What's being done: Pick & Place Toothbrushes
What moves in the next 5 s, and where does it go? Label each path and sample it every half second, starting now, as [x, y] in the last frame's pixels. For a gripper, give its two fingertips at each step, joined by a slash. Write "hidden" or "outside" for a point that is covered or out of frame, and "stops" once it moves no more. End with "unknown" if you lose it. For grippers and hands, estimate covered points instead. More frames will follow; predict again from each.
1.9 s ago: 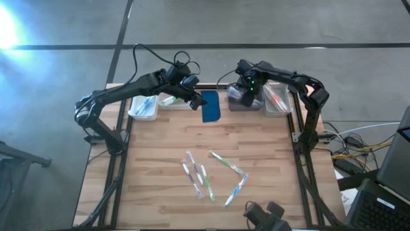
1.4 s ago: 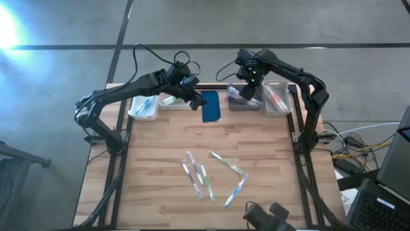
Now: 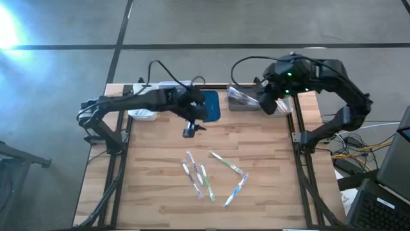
green wrapped toothbrush: [227, 163] [227, 163] [227, 163] [227, 163] [227, 163] [226, 161] [222, 155] [217, 113] [190, 80] [181, 90] [179, 92]
robot's left gripper: [209, 118]/[206, 128] [215, 140]/[209, 150] [222, 151]/[217, 160] [222, 153]/[217, 162] [220, 156]/[216, 161] [219, 157]/[218, 159] [213, 150]/[213, 152] [207, 115]/[207, 116] [180, 86]/[180, 87] [169, 92]/[170, 94] [170, 94]/[171, 95]
robot's right gripper: [256, 94]/[256, 94] [259, 94]/[259, 94] [264, 95]/[264, 94] [272, 93]/[272, 93] [272, 93]/[272, 92] [271, 95]/[271, 94] [271, 96]/[271, 96] [273, 94]/[273, 94] stops

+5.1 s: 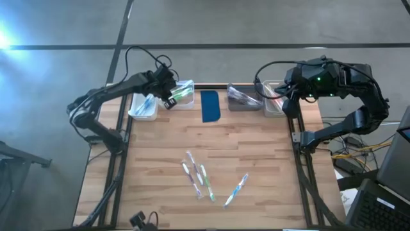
robot's left gripper: [170, 93]/[170, 94] [169, 97]/[170, 98] [170, 98]/[170, 99] [169, 95]/[171, 99] [168, 87]/[170, 92] [177, 79]/[179, 83] [193, 83]/[194, 89] [199, 108]/[200, 114] [200, 130]/[201, 136] [217, 152]/[219, 158] [218, 160]/[220, 165]
robot's right gripper: [275, 91]/[275, 91] [275, 91]/[275, 91] [275, 90]/[275, 90] [275, 90]/[275, 90] [275, 90]/[275, 90] [275, 90]/[275, 90] [275, 90]/[275, 90] [271, 90]/[271, 90] [254, 98]/[254, 98] [250, 105]/[250, 104] [259, 106]/[259, 105]

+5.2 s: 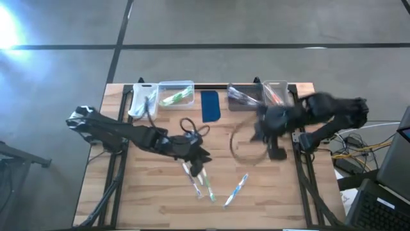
blue wrapped toothbrush: [236, 190] [236, 190] [236, 190] [236, 190] [235, 191] [234, 191] [225, 180] [213, 167] [206, 162] [202, 162] [198, 162]
robot's left gripper: [211, 156]/[213, 161] [197, 134]/[199, 139] [192, 133]/[194, 138] [192, 135]/[194, 140] [192, 135]/[194, 140] [192, 135]/[194, 140] [190, 145]/[192, 149] [198, 162]/[198, 164] [198, 168]/[198, 169] [196, 170]/[197, 171] [196, 171]/[196, 171]
robot's right gripper: [253, 138]/[253, 137] [254, 172]/[254, 172] [254, 179]/[249, 174] [250, 183]/[245, 176] [248, 183]/[244, 179] [247, 181]/[246, 180] [242, 172]/[240, 171] [226, 149]/[225, 147] [218, 144]/[216, 143] [211, 142]/[210, 140] [211, 141]/[209, 140]

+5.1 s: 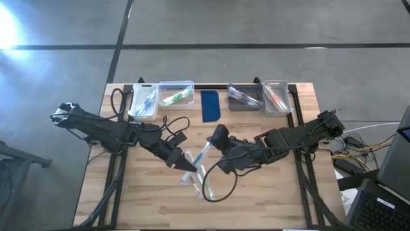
blue wrapped toothbrush: [197, 162] [193, 142] [174, 118] [153, 102] [146, 99] [145, 100] stops
robot's left gripper: [196, 171]/[196, 171] [197, 160]/[197, 160] [175, 123]/[175, 123] [147, 108]/[149, 108] [136, 102]/[137, 103] [136, 96]/[137, 97] [138, 102]/[139, 103] [140, 104]/[140, 105] [141, 104]/[143, 105] [139, 104]/[143, 108] [137, 101]/[143, 106]
robot's right gripper: [211, 141]/[208, 139] [233, 124]/[235, 114] [260, 106]/[264, 98] [273, 95]/[277, 89] [277, 95]/[282, 89] stops

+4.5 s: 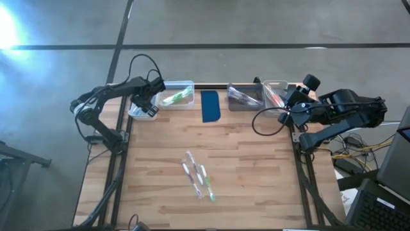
robot's left gripper: [139, 104]/[143, 108] [137, 101]/[143, 106] [158, 93]/[165, 97] [184, 120]/[182, 129] [192, 144]/[187, 152] [193, 152]/[187, 159] [189, 160]/[184, 166] [191, 166]/[186, 170] [191, 168]/[186, 172] [189, 170]/[185, 172] [187, 171]/[185, 172]

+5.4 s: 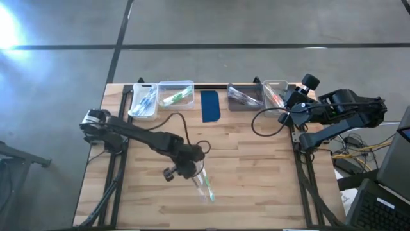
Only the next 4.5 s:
purple wrapped toothbrush: [195, 183] [223, 163] [228, 127] [232, 92] [231, 85] [229, 78] [229, 78] [230, 77] [230, 77] [239, 72]
robot's left gripper: [191, 174]/[189, 175] [218, 161]/[217, 163] [231, 125]/[231, 128] [232, 93]/[232, 96] [231, 85]/[231, 88] [230, 79]/[230, 81] [230, 79]/[230, 81] [229, 77]/[230, 80] [229, 78]/[230, 80] [229, 76]/[230, 85]
robot's right gripper: [281, 94]/[283, 91] [279, 98]/[282, 93] [278, 103]/[281, 96] [260, 101]/[264, 93] [244, 88]/[250, 80] [230, 87]/[237, 78] [227, 77]/[234, 70] [229, 75]/[231, 72] [229, 74]/[230, 74] [235, 71]/[235, 70]

